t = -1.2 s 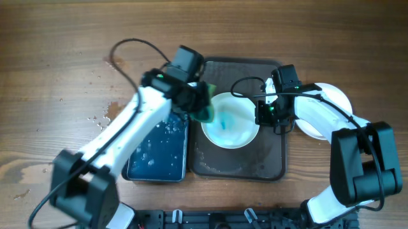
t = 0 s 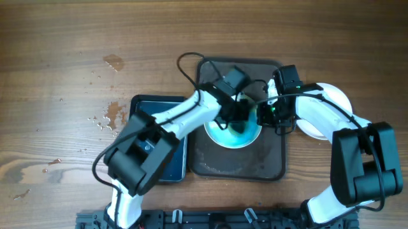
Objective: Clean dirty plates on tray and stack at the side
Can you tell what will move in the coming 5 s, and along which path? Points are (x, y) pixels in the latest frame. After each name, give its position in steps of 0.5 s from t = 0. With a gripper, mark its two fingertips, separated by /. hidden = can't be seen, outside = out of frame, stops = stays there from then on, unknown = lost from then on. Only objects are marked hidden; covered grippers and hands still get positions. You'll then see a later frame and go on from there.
white plate: (233, 120) (231, 121) (231, 120) (231, 119) (198, 113) (164, 107) (169, 105) (166, 110) (201, 84) (235, 59) (286, 75)
green sponge: (240, 116) (233, 126) (204, 109) (153, 136) stops
robot's left gripper: (244, 118)/(244, 118) (236, 129)/(236, 129) (205, 109)/(205, 109) (151, 134)/(152, 134) (127, 119)/(148, 109) (76, 128)/(102, 100) stops
robot's right gripper: (259, 123)/(259, 123) (259, 123)/(259, 123) (259, 123)/(259, 124) (258, 119)/(258, 119) (246, 118)/(247, 118) (192, 95)/(192, 95) (187, 96)/(187, 96) (178, 102)/(178, 102) (177, 102)/(178, 102) (204, 81)/(204, 81) (353, 107)/(353, 108)

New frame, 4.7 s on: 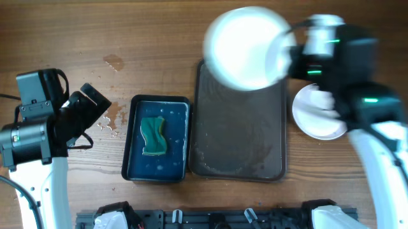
white plate: (249, 48) (310, 93) (323, 104) (323, 108) (323, 111) stops
robot's left gripper: (76, 126)/(102, 98) (76, 126)/(102, 98) (76, 126)/(102, 98) (76, 126)/(102, 98) (76, 126)/(102, 98) (76, 126)/(102, 98) (76, 126)/(102, 98) (76, 126)/(102, 98) (72, 112)/(102, 92) (105, 119)/(133, 115) (115, 123)/(141, 119)
robot's right gripper: (287, 53)/(287, 53) (343, 116)/(349, 124) (309, 119)/(317, 119) (311, 111)/(311, 111) (302, 114)/(314, 116) (297, 133)/(337, 119) (275, 131)/(309, 117) (274, 127)/(307, 113) stops

